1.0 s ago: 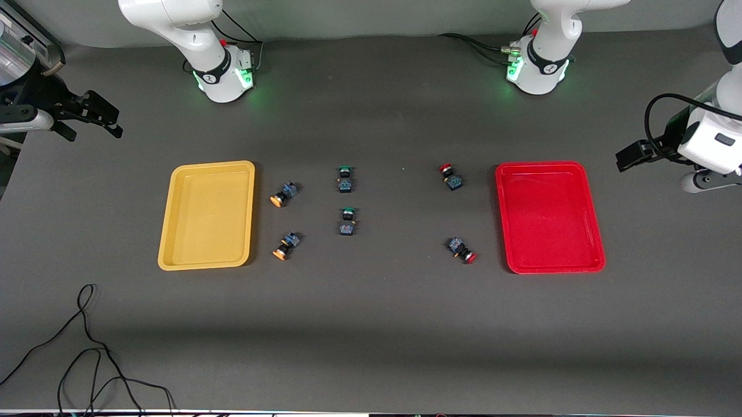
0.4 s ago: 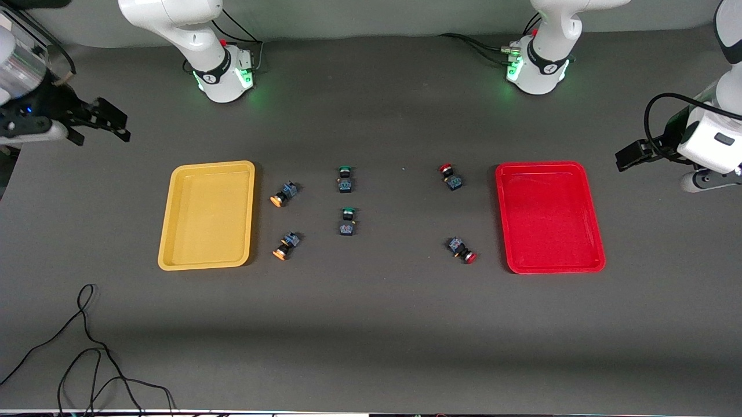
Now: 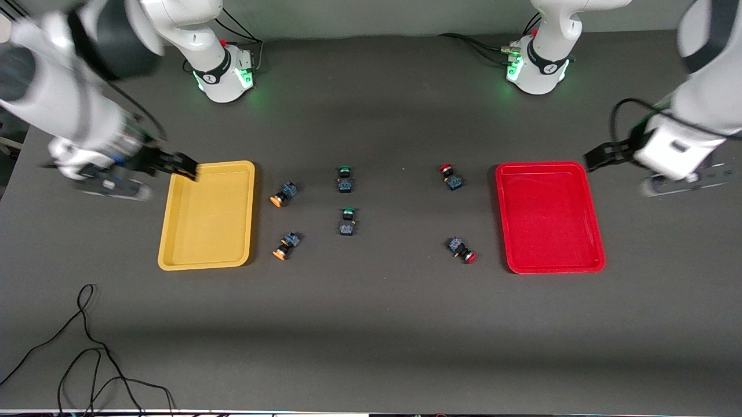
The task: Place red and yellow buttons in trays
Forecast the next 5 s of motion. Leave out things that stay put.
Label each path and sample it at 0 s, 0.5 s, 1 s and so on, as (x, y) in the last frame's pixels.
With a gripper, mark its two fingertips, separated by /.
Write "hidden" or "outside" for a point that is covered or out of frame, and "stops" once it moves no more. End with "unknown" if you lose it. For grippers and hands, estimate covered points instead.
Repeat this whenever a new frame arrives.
yellow push button: (284, 195) (284, 195) (284, 195) (284, 195) (282, 196) (235, 190) (198, 189) (200, 194) (209, 199) (209, 199) hidden
red push button: (451, 177) (451, 177) (451, 177) (452, 177) (465, 179) (567, 161) (595, 161) (565, 183) (548, 195) stops
robot's left gripper: (588, 169)/(632, 161) (485, 198)/(519, 187) (442, 191)/(468, 178) (443, 186)/(460, 178) (456, 188)/(468, 182) (558, 171)/(575, 164) (596, 168)/(612, 164) (557, 191)/(570, 187) (539, 203)/(556, 197) (566, 183)/(601, 174) (584, 174)/(629, 167)
robot's right gripper: (158, 173)/(196, 178) (242, 185)/(269, 198) (267, 189)/(290, 203) (277, 191)/(298, 204) (284, 196)/(292, 201) (241, 186)/(250, 191) (192, 189)/(201, 193) (200, 193)/(208, 197) (203, 193)/(218, 201) (206, 210)/(230, 220) (271, 230)/(294, 244)

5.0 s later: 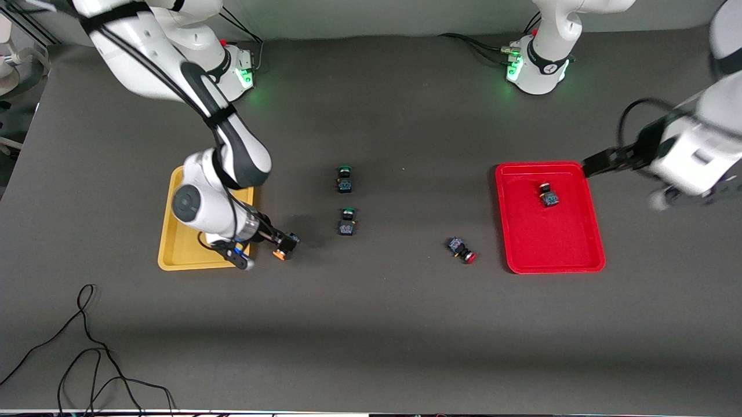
yellow push button: (286, 246) (286, 246) (282, 245) (258, 242) (233, 238) (219, 236) stops
red push button: (461, 250) (461, 250) (462, 250) (463, 248) (465, 246) (508, 214) (565, 182) (560, 207) (548, 229) stops
robot's left gripper: (587, 173)/(631, 165) (484, 227)/(520, 212) (452, 245)/(478, 229) (448, 249)/(469, 234) (454, 248)/(464, 241) (487, 218)/(500, 209) (567, 161)/(584, 154) (550, 208)/(563, 202) (536, 230)/(554, 222) (564, 204)/(599, 190) (615, 170)/(660, 162)
robot's right gripper: (270, 229)/(293, 244) (278, 234)/(296, 247) (284, 239)/(292, 245) (236, 229)/(245, 234) (215, 229)/(223, 233) (204, 228)/(224, 238) (139, 196)/(172, 202) (114, 157)/(153, 153) (122, 151)/(164, 144) (82, 147)/(124, 141) (56, 142)/(101, 136)

